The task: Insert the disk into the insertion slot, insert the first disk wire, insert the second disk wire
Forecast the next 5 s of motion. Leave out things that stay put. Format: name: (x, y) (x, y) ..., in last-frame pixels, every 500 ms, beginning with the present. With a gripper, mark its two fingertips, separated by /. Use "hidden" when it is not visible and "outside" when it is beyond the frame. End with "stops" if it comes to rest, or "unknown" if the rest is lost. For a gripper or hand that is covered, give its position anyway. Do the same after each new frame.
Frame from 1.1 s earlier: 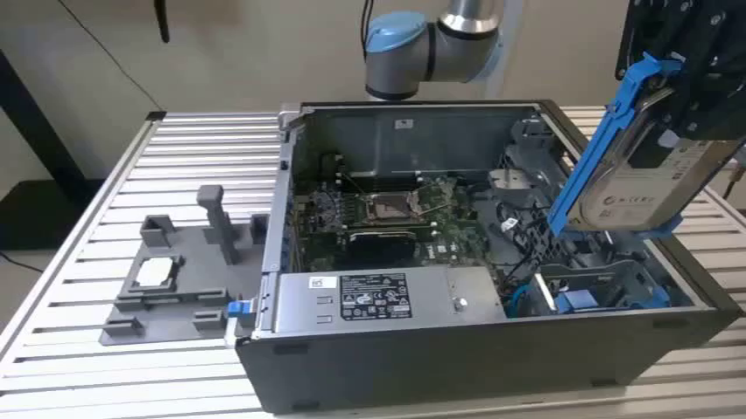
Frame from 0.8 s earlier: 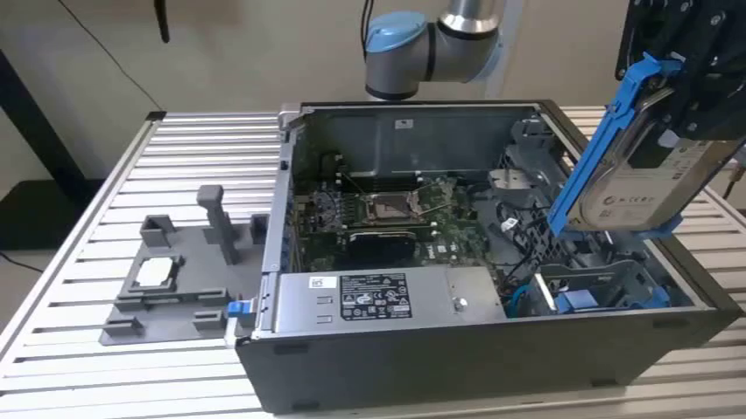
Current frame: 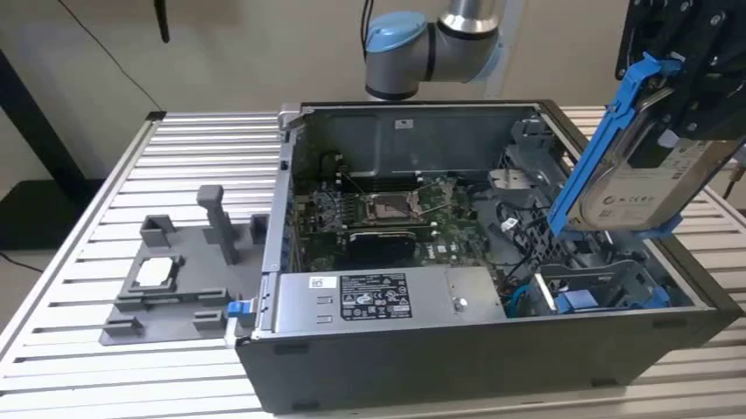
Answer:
hard disk in blue caddy: (642, 162) (642, 169) (643, 177) (643, 184) (643, 191) (642, 199) (639, 206) (634, 213) (629, 219) (625, 224) (621, 229)
gripper: (622, 147)/(639, 164) (624, 149)/(641, 167) (629, 160)/(647, 179) (625, 168)/(642, 187) (625, 175)/(642, 194) (628, 182)/(644, 202) (624, 190)/(640, 209) (619, 195)/(634, 215) (614, 202)/(629, 221) (611, 206)/(625, 226) (608, 213)/(621, 232)

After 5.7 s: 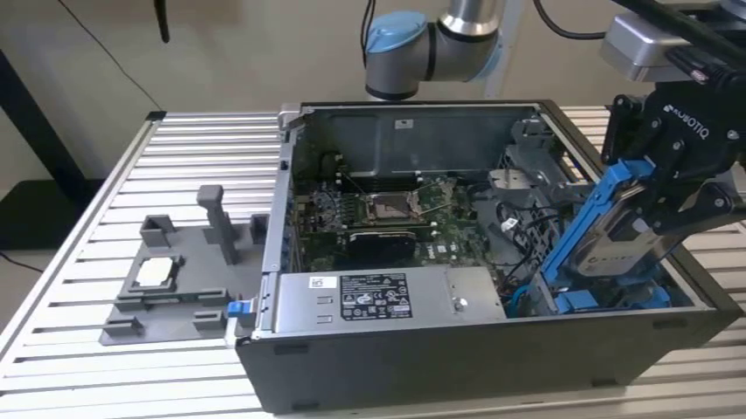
hard disk in blue caddy: (619, 234) (618, 235) (618, 235) (620, 234) (621, 235) (619, 239) (616, 245) (607, 264) (597, 282) (592, 289) (587, 296)
gripper: (606, 219)/(620, 238) (605, 221)/(618, 240) (608, 217)/(621, 236) (609, 217)/(623, 236) (609, 219)/(622, 239) (607, 223)/(621, 242) (604, 229)/(616, 248) (599, 236)/(612, 255) (596, 236)/(612, 261) (596, 230)/(616, 262) (598, 227)/(618, 258)

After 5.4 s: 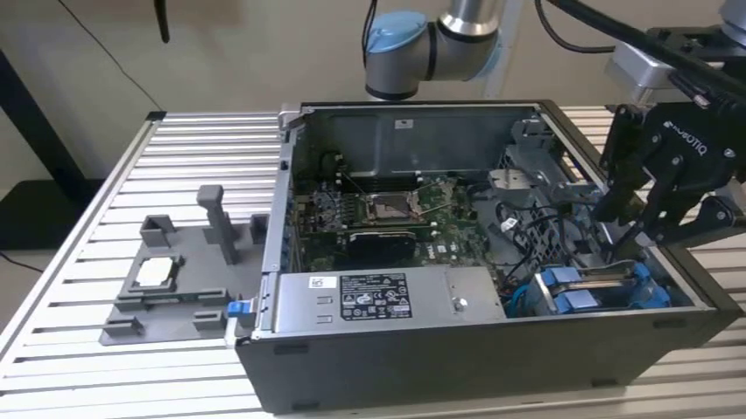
gripper: (603, 218)/(624, 250) (606, 211)/(627, 242) (616, 205)/(637, 237) (621, 202)/(643, 233) (625, 198)/(647, 227) (625, 201)/(650, 229) (620, 198)/(645, 226) (620, 201)/(645, 228) (626, 211)/(636, 221) (630, 212)/(636, 219) (631, 216)/(638, 223)

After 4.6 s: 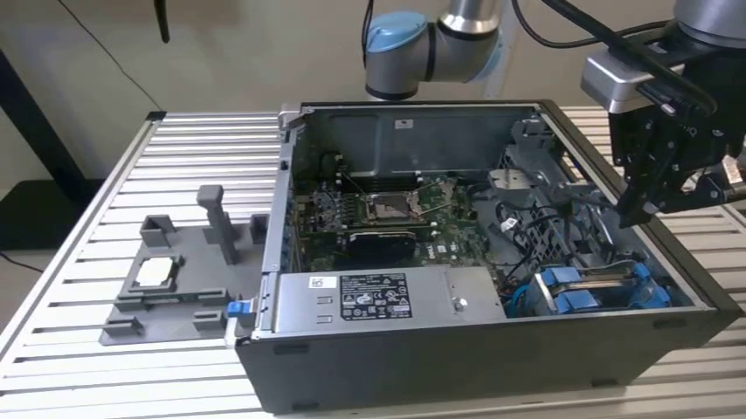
gripper: (630, 212)/(637, 219) (632, 217)/(638, 224) (632, 220)/(639, 227) (629, 222)/(636, 229) (626, 225)/(632, 232) (625, 227)/(632, 234) (627, 230)/(633, 237) (625, 233)/(631, 241) (623, 239)/(629, 246) (623, 244)/(628, 251) (622, 249)/(627, 256)

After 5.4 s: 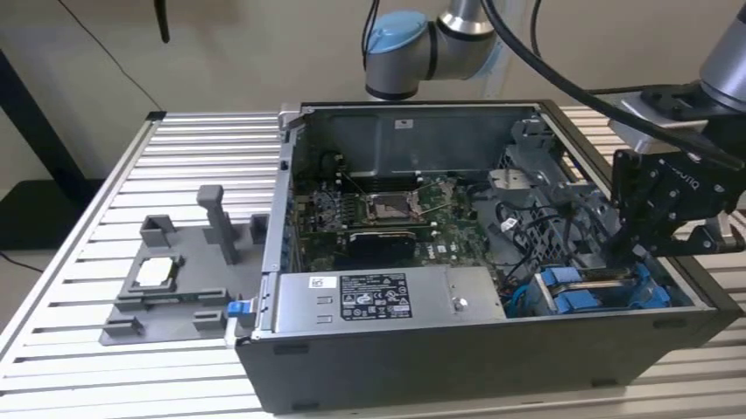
gripper: (618, 253)/(624, 261) (617, 256)/(623, 263) (617, 258)/(623, 265) (616, 259)/(622, 266) (615, 262)/(620, 269) (613, 263)/(618, 271) (616, 253)/(626, 266) (625, 241)/(635, 254) (634, 228)/(645, 241) (641, 217)/(653, 230) (636, 212)/(647, 224)

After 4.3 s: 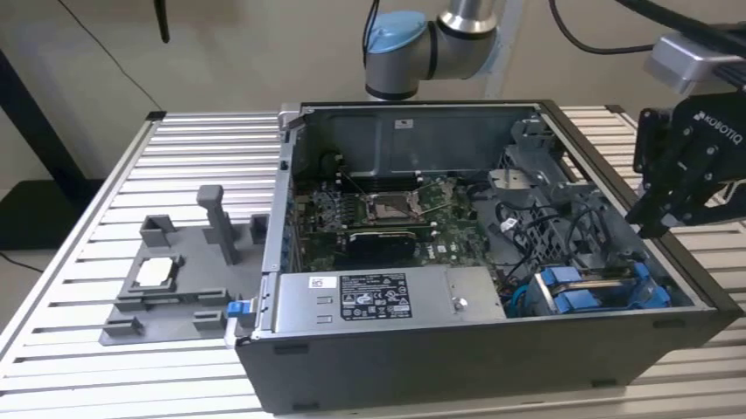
gripper: (640, 220)/(651, 233) (640, 216)/(652, 229) (629, 203)/(639, 215) (618, 191)/(628, 203) (599, 192)/(608, 203) (578, 193)/(587, 204) (563, 194)/(571, 205) (567, 194)/(575, 206) (564, 196)/(572, 207) (560, 199)/(569, 211) (555, 203)/(564, 214)

